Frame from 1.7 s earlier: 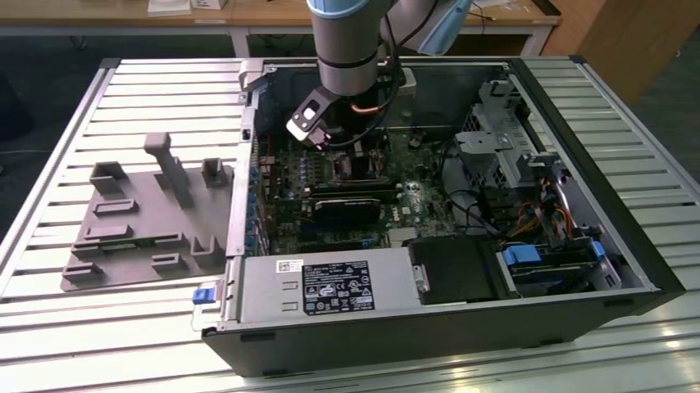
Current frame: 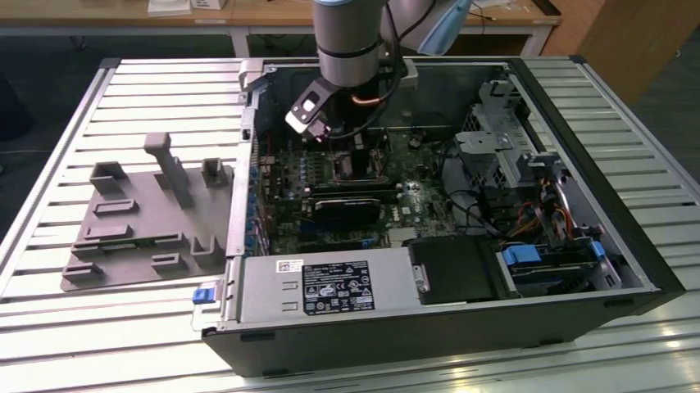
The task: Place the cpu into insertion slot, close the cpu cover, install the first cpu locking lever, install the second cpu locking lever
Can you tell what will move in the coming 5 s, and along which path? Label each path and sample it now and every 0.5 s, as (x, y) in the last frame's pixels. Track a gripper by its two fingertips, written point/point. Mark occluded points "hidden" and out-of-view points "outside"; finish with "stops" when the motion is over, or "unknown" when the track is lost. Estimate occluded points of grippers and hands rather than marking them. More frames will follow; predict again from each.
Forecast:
gripper: (359, 178)/(356, 155) (360, 174)/(356, 152) (360, 174)/(356, 151) (360, 172)/(356, 154) (359, 168)/(357, 159) (358, 164)/(358, 163) (358, 164)/(358, 163) (358, 161)/(358, 161) (359, 155)/(359, 155) (360, 149)/(359, 148) (360, 145)/(360, 145)

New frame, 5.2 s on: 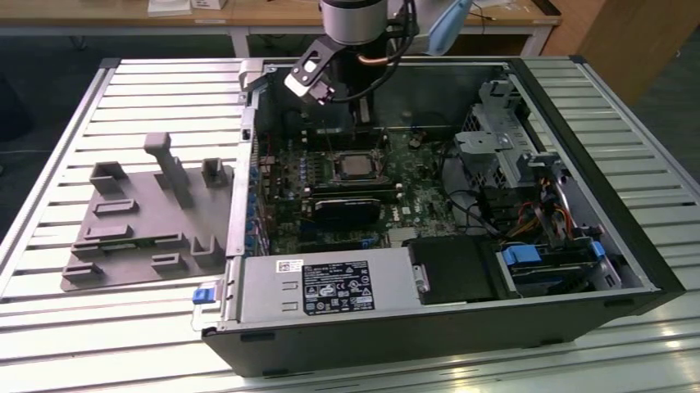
gripper: (362, 145)/(362, 145) (365, 145)/(365, 145) (365, 145)/(365, 145) (367, 145)/(366, 145) (368, 145)/(368, 145) (371, 145)/(370, 145) (372, 143)/(371, 143) (372, 141)/(372, 141) (375, 140)/(375, 140) (379, 140)/(379, 140) (381, 140)/(381, 140)

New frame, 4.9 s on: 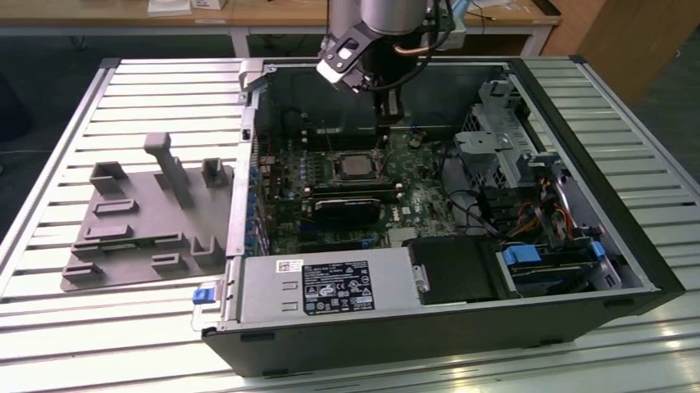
metal CPU socket cover: (383, 153) (383, 153) (383, 153) (383, 153) (383, 153) (383, 153) (383, 153) (383, 153) (380, 154) (364, 162) (358, 165)
gripper: (380, 140)/(380, 140) (385, 140)/(385, 139) (389, 139)/(389, 139) (394, 139)/(394, 139) (399, 139)/(399, 139) (400, 141)/(400, 141) (399, 145)/(399, 144) (399, 147)/(398, 147) (398, 147)/(397, 147) (390, 148)/(390, 147) (385, 148)/(385, 148)

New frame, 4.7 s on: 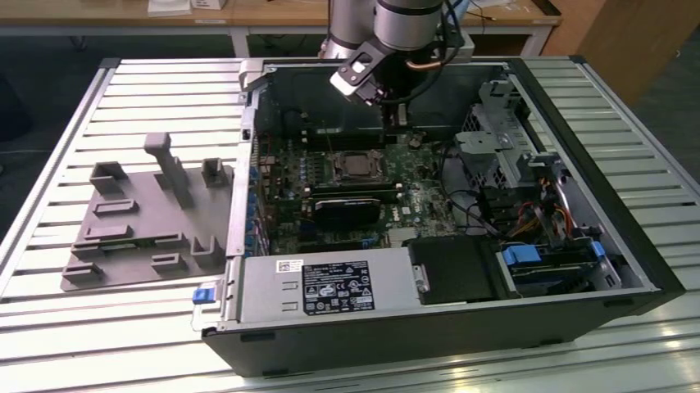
gripper: (387, 148)/(387, 147) (384, 148)/(384, 148) (378, 149)/(378, 148) (372, 150)/(372, 150) (367, 153)/(367, 152) (361, 156)/(360, 155) (356, 159)/(356, 159) (352, 163)/(352, 163) stops

